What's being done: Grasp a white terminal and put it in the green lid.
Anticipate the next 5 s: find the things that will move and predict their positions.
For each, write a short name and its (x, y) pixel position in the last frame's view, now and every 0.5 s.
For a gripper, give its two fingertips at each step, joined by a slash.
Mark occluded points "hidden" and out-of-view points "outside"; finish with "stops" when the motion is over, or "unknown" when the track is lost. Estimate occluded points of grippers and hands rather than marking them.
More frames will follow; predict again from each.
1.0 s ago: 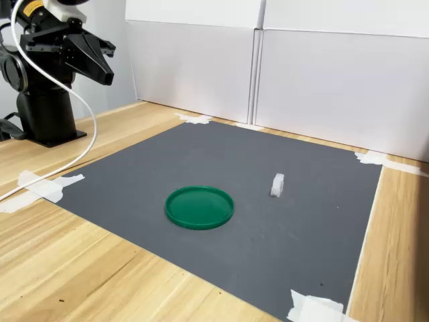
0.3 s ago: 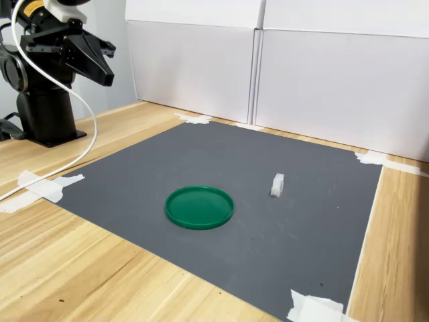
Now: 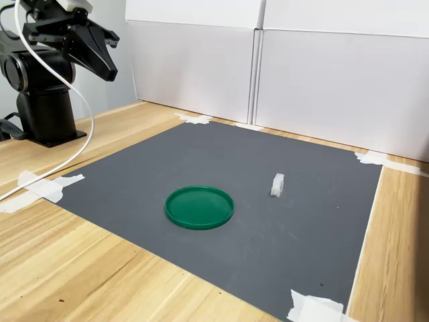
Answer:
black robot gripper: (114, 74)/(112, 76) (145, 52)/(143, 54) (185, 45)/(185, 47) (224, 60)/(227, 61) (252, 75)/(268, 77) (252, 92)/(288, 98) (255, 113)/(294, 122) (262, 131)/(302, 143) (260, 148)/(301, 159) (258, 164)/(300, 176) (258, 177)/(297, 189)

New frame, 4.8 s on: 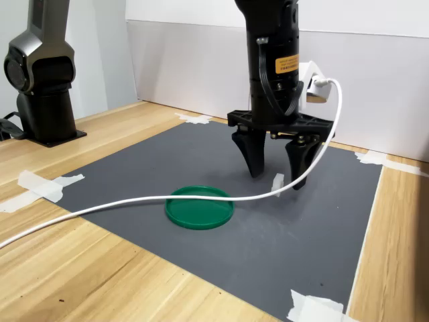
white terminal connector: (278, 185) (278, 185) (279, 167) (248, 120) (183, 119) (184, 148) (192, 173) (193, 192) (192, 198) stops
black robot gripper: (257, 174)/(299, 186) (259, 182)/(294, 194) (273, 168)/(288, 173) (244, 122)/(254, 125) (182, 122)/(186, 126) (185, 152)/(188, 157) (192, 176)/(195, 180) (193, 190)/(201, 200) (206, 169)/(218, 182) (208, 61)/(219, 68) outside

